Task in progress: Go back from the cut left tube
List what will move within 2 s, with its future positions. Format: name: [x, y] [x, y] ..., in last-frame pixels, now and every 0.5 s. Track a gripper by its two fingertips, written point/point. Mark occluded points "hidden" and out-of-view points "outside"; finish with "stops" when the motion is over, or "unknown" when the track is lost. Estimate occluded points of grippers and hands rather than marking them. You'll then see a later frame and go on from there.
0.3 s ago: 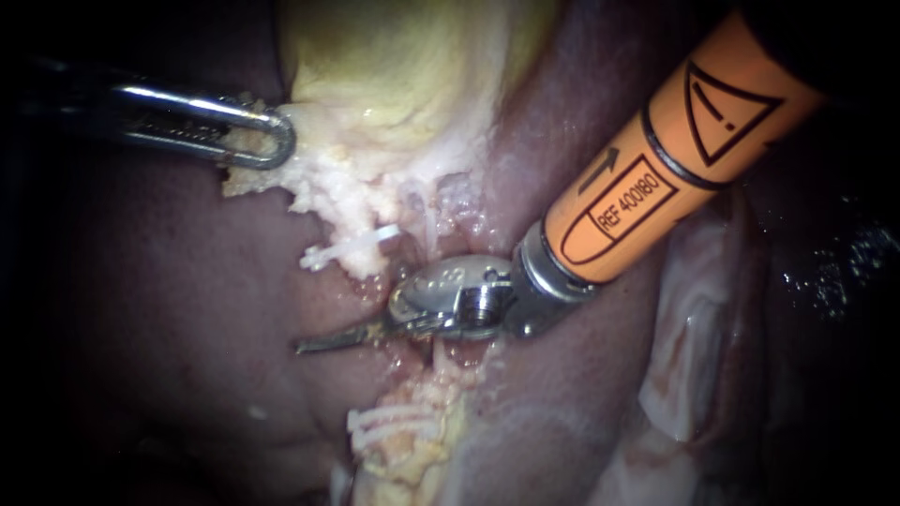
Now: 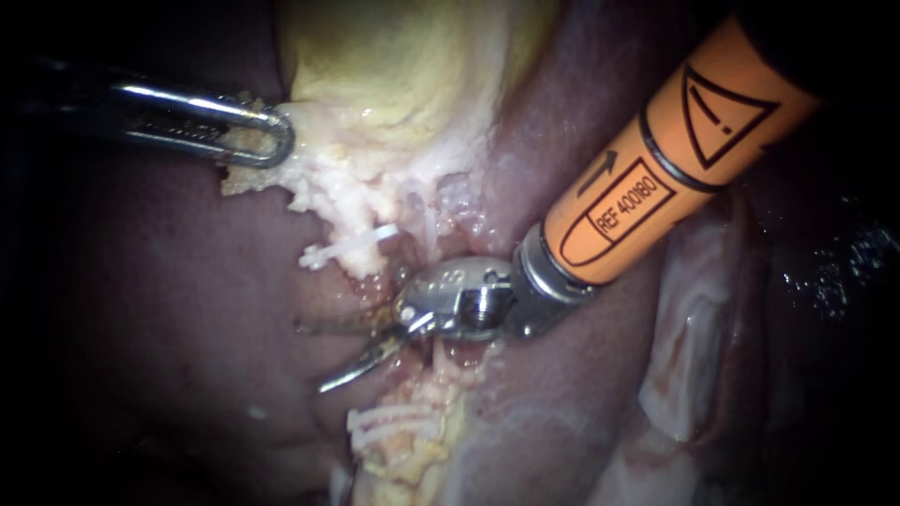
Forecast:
yellow gallbladder with clipped duct: [395, 107] [395, 107] [395, 107] [402, 108] [413, 111]
left gripper: [291, 139]/[285, 148] [290, 137]/[285, 146] [290, 136]/[284, 145] [305, 144]/[299, 153] [328, 156]/[322, 164]
right gripper: [294, 326]/[319, 389] [384, 313]/[395, 386] [485, 281]/[487, 362] [558, 247]/[561, 329] [561, 247]/[565, 330]

